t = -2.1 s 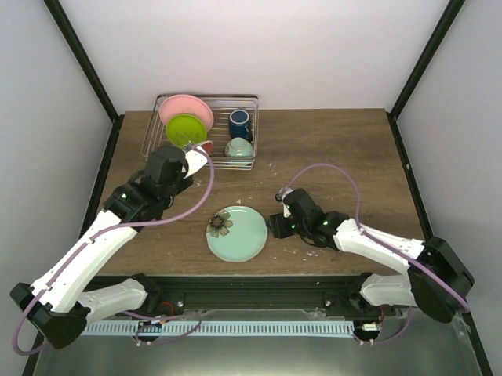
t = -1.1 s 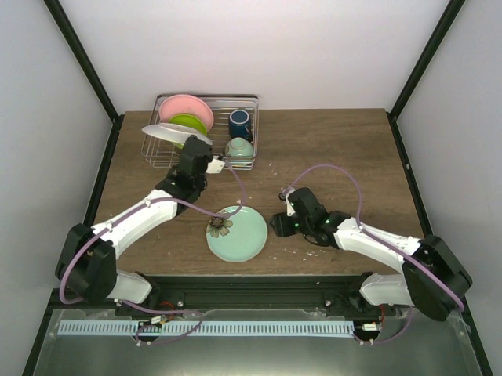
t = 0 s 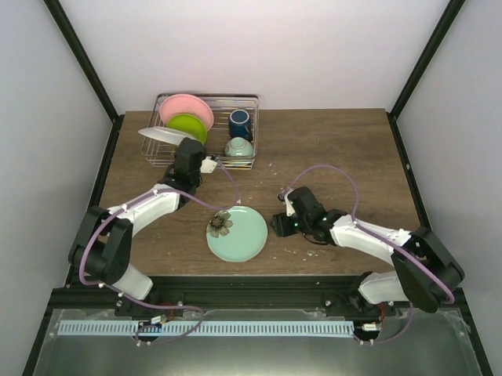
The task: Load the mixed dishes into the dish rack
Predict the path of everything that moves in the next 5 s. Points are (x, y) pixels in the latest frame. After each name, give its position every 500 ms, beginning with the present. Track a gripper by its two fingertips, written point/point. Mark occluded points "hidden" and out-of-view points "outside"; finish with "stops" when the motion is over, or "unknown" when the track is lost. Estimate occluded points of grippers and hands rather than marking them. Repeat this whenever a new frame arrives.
red and teal patterned plate: (171, 137) (170, 136) (170, 136) (167, 136) (168, 132) (171, 136) (174, 135) (177, 133) (178, 128) stops
robot's left gripper: (186, 138)/(186, 139) (185, 136)/(185, 137) (185, 135)/(185, 136) (183, 134)/(183, 134) (184, 131)/(183, 132) (187, 135)/(187, 136) (192, 133)/(191, 134) (195, 133)/(194, 134) (203, 115)/(196, 129) (208, 85)/(208, 110) (199, 117)/(227, 133)

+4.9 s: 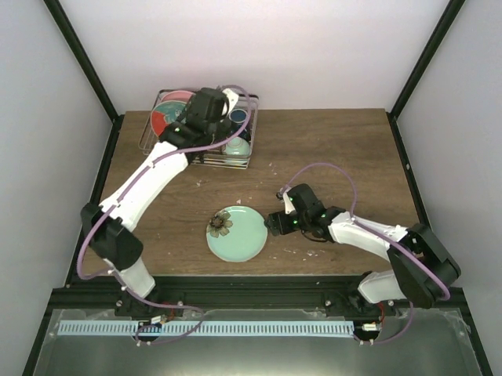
mint green plate with flower: (237, 233) (237, 233) (237, 233) (236, 234) (232, 236) (240, 239) (238, 236) (237, 234) (238, 234) (238, 236) (216, 214)
robot's left gripper: (198, 102)/(225, 121) (194, 196)/(220, 199) (193, 226)/(217, 223) (194, 230)/(217, 227) (192, 232)/(215, 229) (192, 232)/(216, 228) (197, 229)/(220, 226) (212, 231)/(226, 230) (222, 229)/(225, 229) (223, 229)/(226, 229) (202, 200)/(205, 200)
robot's right gripper: (265, 223)/(284, 217) (266, 224)/(281, 220) (261, 227)/(275, 224) (254, 231)/(263, 228) (255, 230)/(257, 230) (264, 230)/(264, 230) (263, 225)/(264, 225) (261, 223)/(261, 223) (260, 223)/(261, 223) (260, 224)/(263, 225) (269, 223)/(274, 223)

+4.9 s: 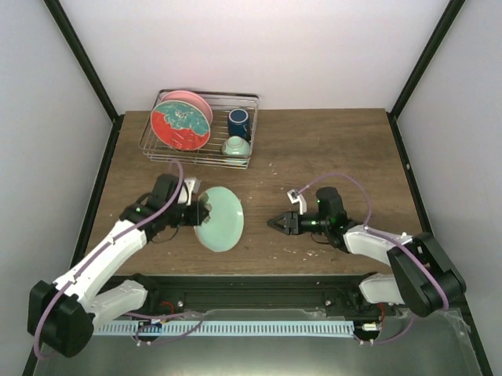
mint green plate with flower: (219, 219) (193, 179) (167, 140) (170, 124) (171, 126) (167, 130) (172, 136) (177, 137) (178, 137) (180, 134) (180, 132)
robot's left gripper: (205, 212)/(208, 212) (179, 136)/(183, 137) (184, 125)/(186, 129) (182, 120)/(181, 123) (185, 120)/(184, 124) (176, 125)/(175, 128) (180, 131)/(179, 135) (181, 126)/(178, 139) (181, 112)/(176, 138) (169, 71)/(192, 95) (179, 134)/(207, 144)
robot's right gripper: (268, 223)/(273, 222) (270, 225)/(276, 225) (270, 227)/(276, 227) (270, 228)/(276, 228) (269, 228)/(276, 228) (269, 232)/(275, 232) (268, 233)/(274, 233) (267, 231)/(273, 232) (265, 230)/(271, 231) (265, 224)/(272, 225) (273, 217)/(282, 216)

